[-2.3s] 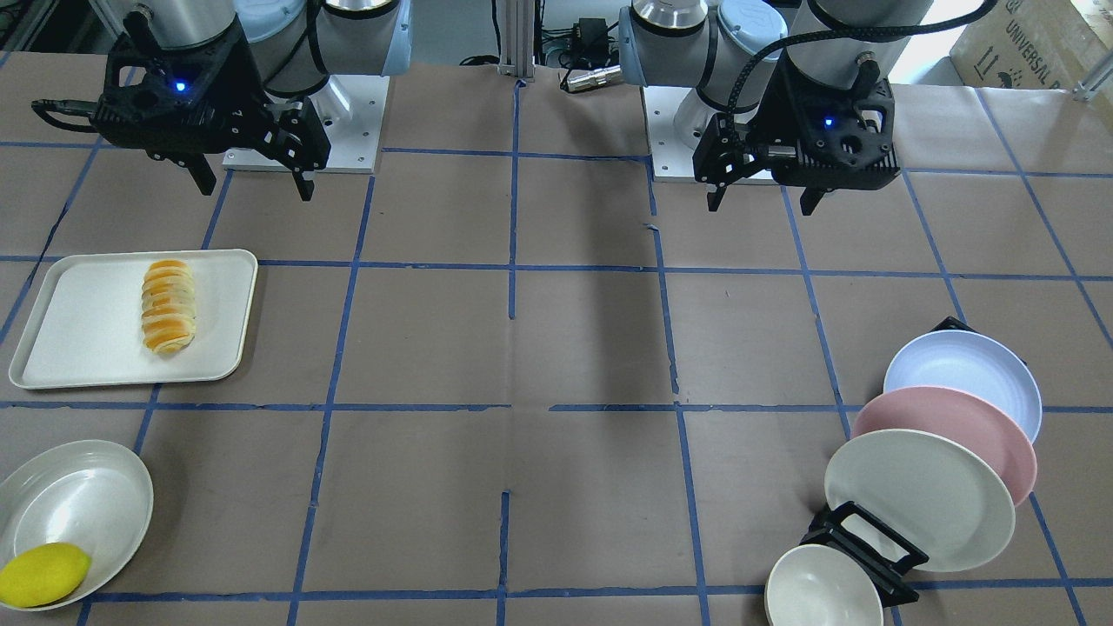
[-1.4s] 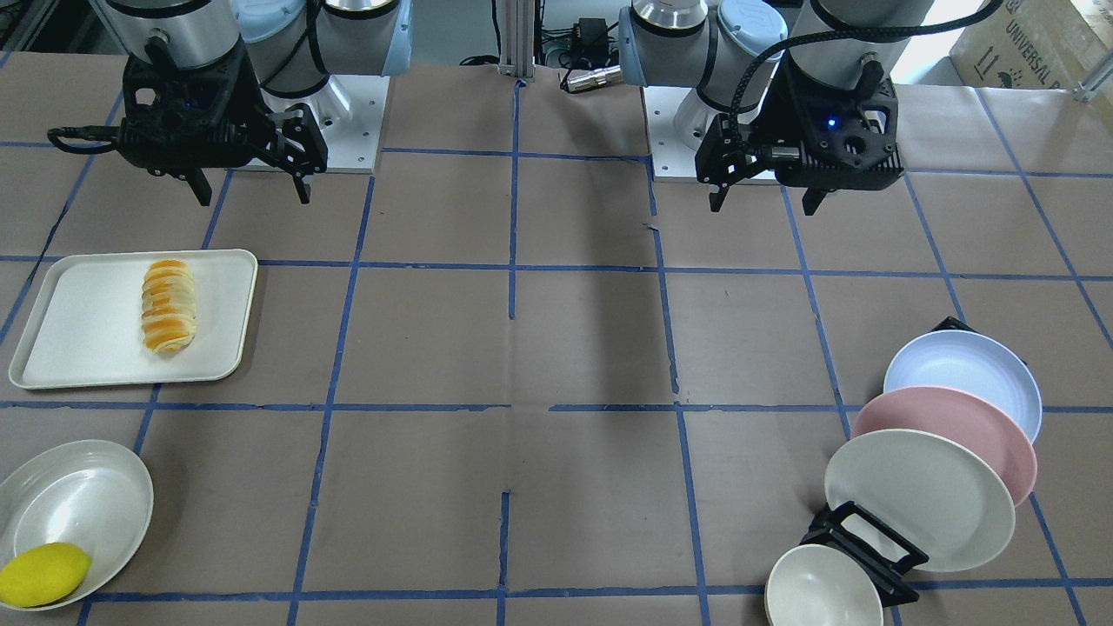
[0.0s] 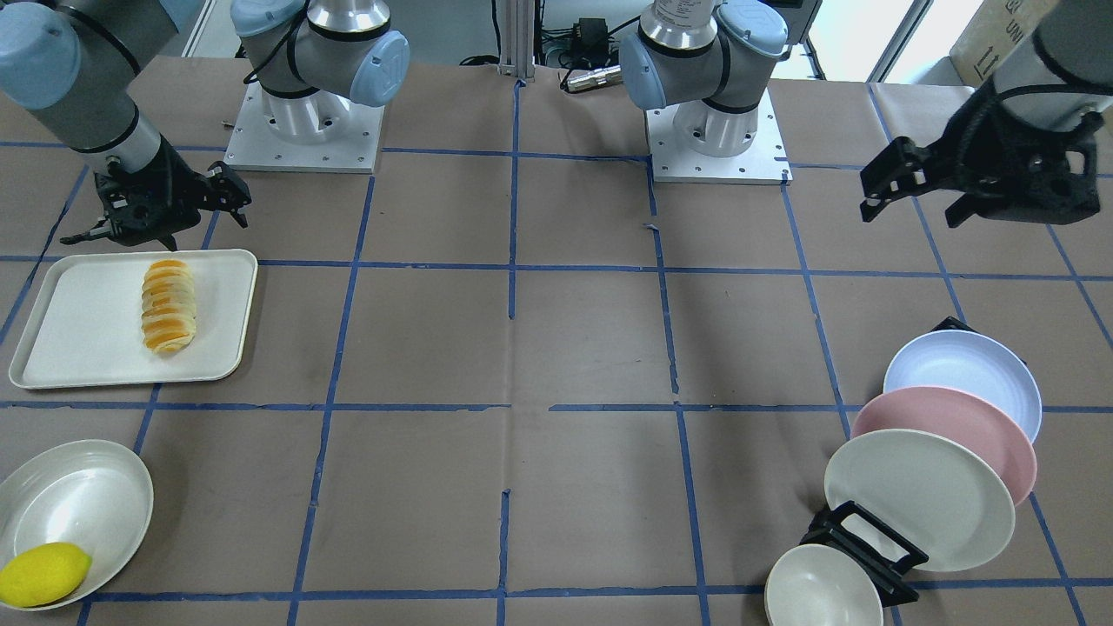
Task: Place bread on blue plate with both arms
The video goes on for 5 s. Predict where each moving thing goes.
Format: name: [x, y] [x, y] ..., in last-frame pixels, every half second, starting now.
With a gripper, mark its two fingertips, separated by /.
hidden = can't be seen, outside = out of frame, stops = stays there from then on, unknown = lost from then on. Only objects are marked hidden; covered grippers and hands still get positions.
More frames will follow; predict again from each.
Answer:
striped bread roll: [169, 306] [169, 306] [169, 306] [169, 306] [169, 306] [169, 306] [168, 307] [167, 309] [149, 311] [117, 310] [118, 250]
blue plate: [962, 389] [962, 389] [962, 389] [962, 389] [962, 389] [962, 389] [962, 389] [962, 389] [961, 388] [961, 383] [968, 340]
robot's left gripper: [946, 221]/[868, 216] [1041, 232]/[971, 220] [1069, 292]/[1004, 276] [1078, 350]/[1016, 333] [1064, 399]/[1010, 380] [1047, 415]/[996, 396] [1050, 434]/[1001, 415] [1034, 434]/[1009, 424] [1019, 429]/[1014, 427] [1024, 422]/[1020, 420] [1050, 375]/[1046, 373]
robot's right gripper: [243, 226]/[178, 247] [194, 257]/[123, 272] [174, 285]/[107, 304] [193, 286]/[135, 309] [195, 274]/[138, 298] [197, 275]/[146, 296] [194, 286]/[142, 305] [182, 297]/[143, 310] [169, 305]/[163, 307] [112, 303]/[106, 305] [39, 230]/[31, 231]

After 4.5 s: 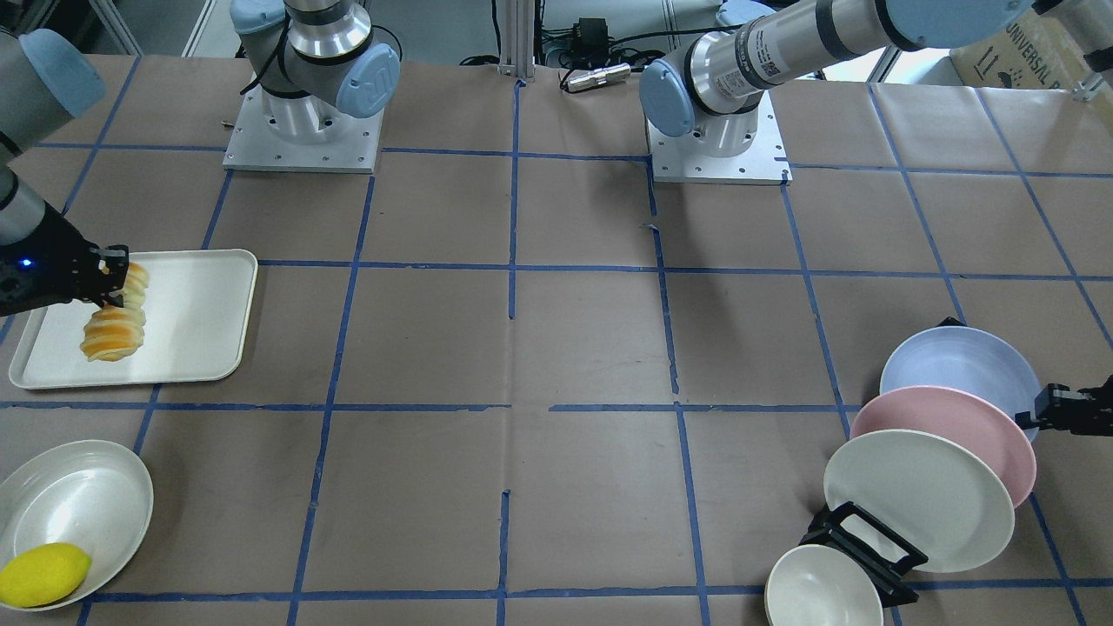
striped bread roll: [117, 315] [118, 254] [120, 194] [196, 182] [304, 191] [313, 199] [317, 207] [322, 215] [326, 235] [336, 267] [366, 296]
blue plate: [960, 386] [967, 343] [975, 300] [916, 271] [829, 249] [746, 269] [663, 290] [585, 312] [552, 338] [534, 347] [522, 355]
robot's left gripper: [1023, 423]/[1019, 422] [1049, 379]/[1045, 378] [1054, 327]/[1050, 325] [1001, 290]/[998, 288] [895, 280]/[892, 278] [797, 303]/[793, 301] [705, 331]/[702, 328] [640, 349]/[637, 347] [606, 371]/[602, 369] [589, 376]/[586, 373] [573, 387]/[568, 384]
robot's right gripper: [118, 305]/[112, 306] [42, 237]/[34, 238] [84, 168]/[76, 169] [238, 160]/[230, 160] [313, 173]/[306, 174] [321, 177]/[314, 177] [326, 183]/[318, 184] [328, 197]/[321, 198] [332, 213]/[325, 214] [343, 247]/[337, 247] [364, 282]/[358, 282]

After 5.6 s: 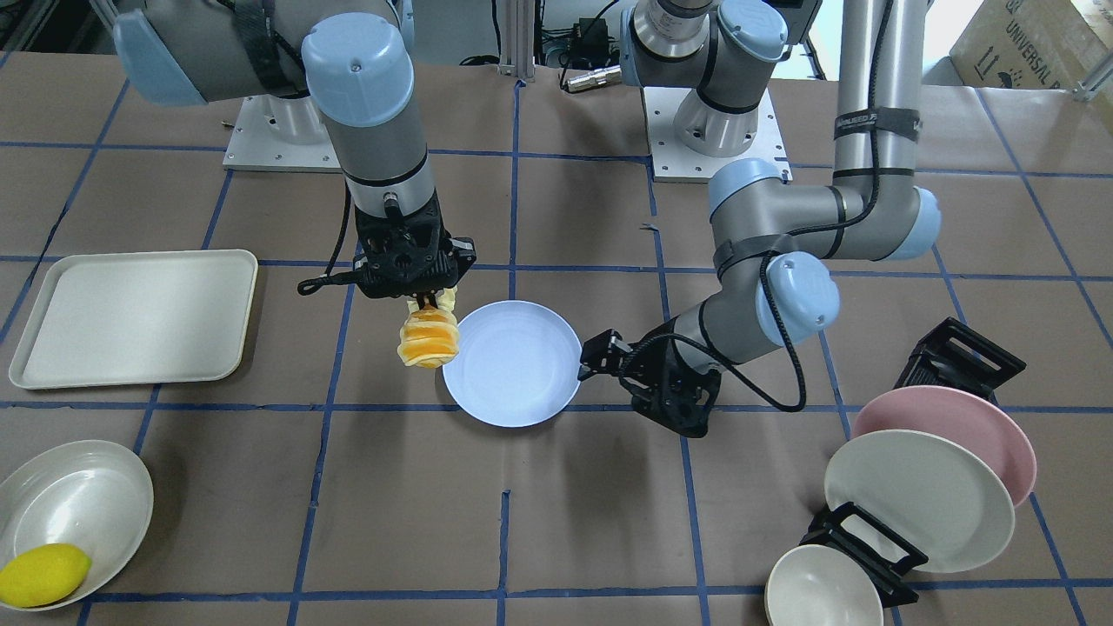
striped bread roll: [430, 329] [471, 337] [501, 342] [496, 349] [479, 359] stops
robot's left gripper: [624, 398]/[580, 376] [747, 339]/[685, 319] [832, 271]/[758, 258] [839, 259]/[765, 247] [864, 238]/[788, 231] [825, 230]/[748, 226] [811, 226]/[733, 221] stops
robot's right gripper: [433, 306]/[426, 307] [478, 315]/[472, 316] [502, 318]/[489, 322] [521, 323]/[507, 327] [538, 322]/[491, 335] [542, 320]/[479, 338] [514, 308]/[441, 324] [433, 327]/[346, 337] [361, 303]/[268, 309] [350, 206]/[259, 210] [351, 182]/[262, 184]

